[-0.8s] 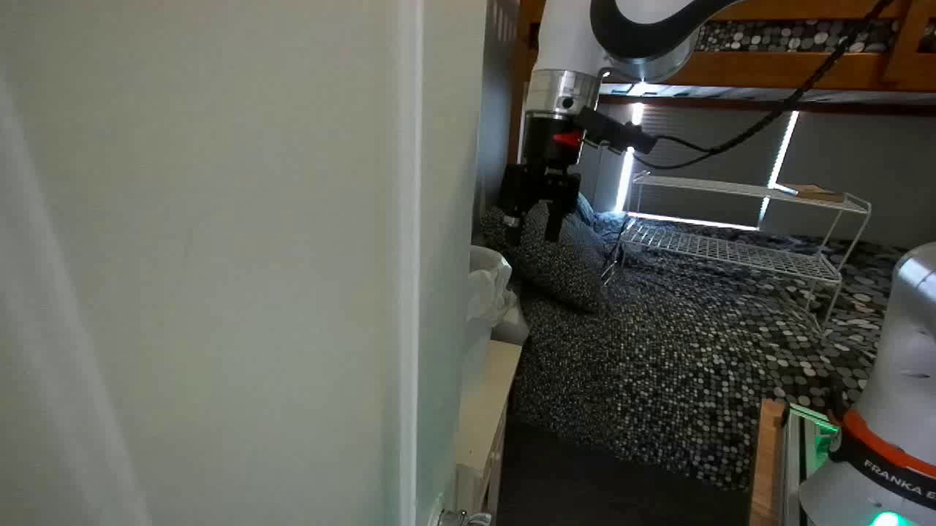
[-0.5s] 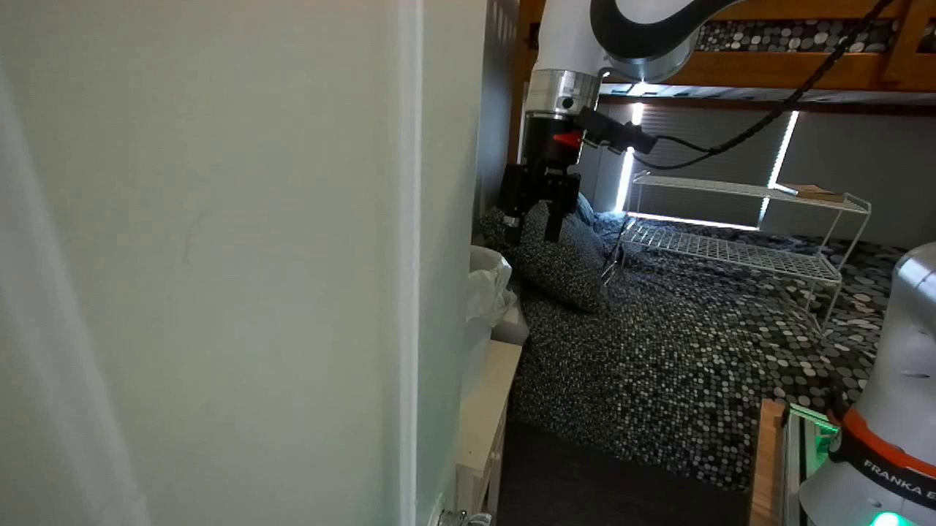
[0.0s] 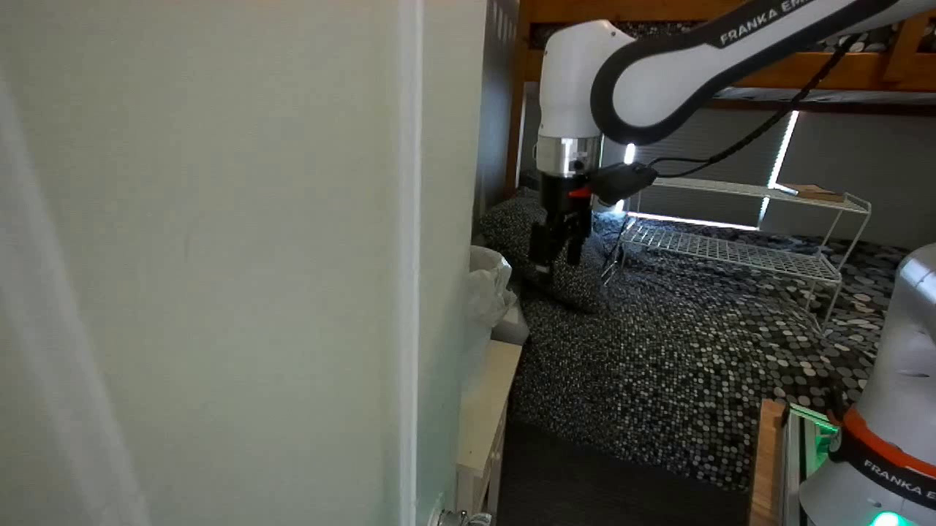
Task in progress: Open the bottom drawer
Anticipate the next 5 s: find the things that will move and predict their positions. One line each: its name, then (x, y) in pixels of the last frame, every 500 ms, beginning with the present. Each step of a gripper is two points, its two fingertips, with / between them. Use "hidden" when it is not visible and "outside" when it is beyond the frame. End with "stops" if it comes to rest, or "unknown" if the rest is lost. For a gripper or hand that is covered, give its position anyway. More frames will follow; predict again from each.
gripper: (572, 263)/(547, 282) (601, 312)/(585, 338) (615, 349)/(606, 372) (610, 358)/(606, 379) (604, 361)/(598, 383) (581, 392)/(573, 418) (572, 411)/(564, 438) (555, 423)/(546, 450) (551, 424)/(542, 451) (536, 425)/(524, 451) (523, 438)/(511, 465)

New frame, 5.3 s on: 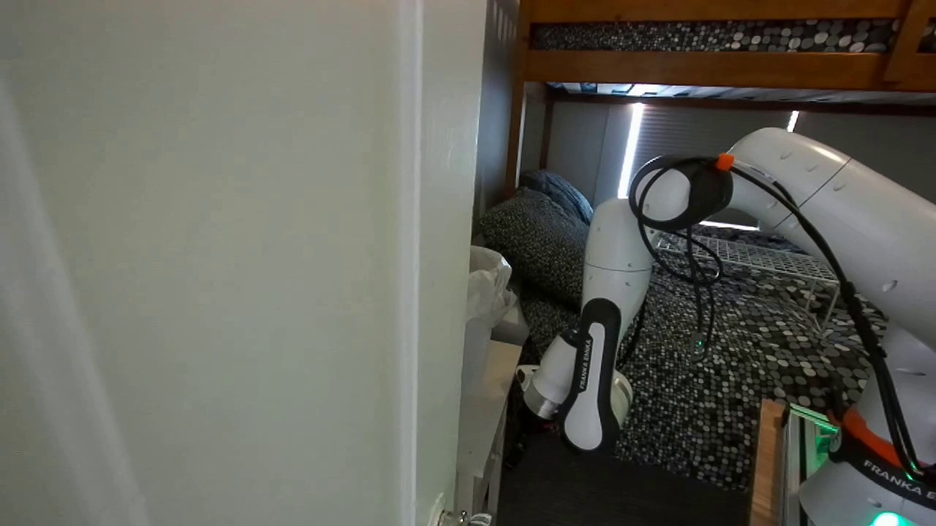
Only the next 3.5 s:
white drawer: (487, 468) (487, 468) (487, 468) (487, 468) (490, 468) (502, 468) (513, 469) (521, 469)
gripper: (516, 442)/(506, 467) (508, 448)/(500, 468) (501, 450)/(495, 466) (497, 455)/(495, 462) (503, 457)/(501, 464) (549, 471)/(548, 478) (570, 477)/(569, 486) (575, 468)/(573, 495)

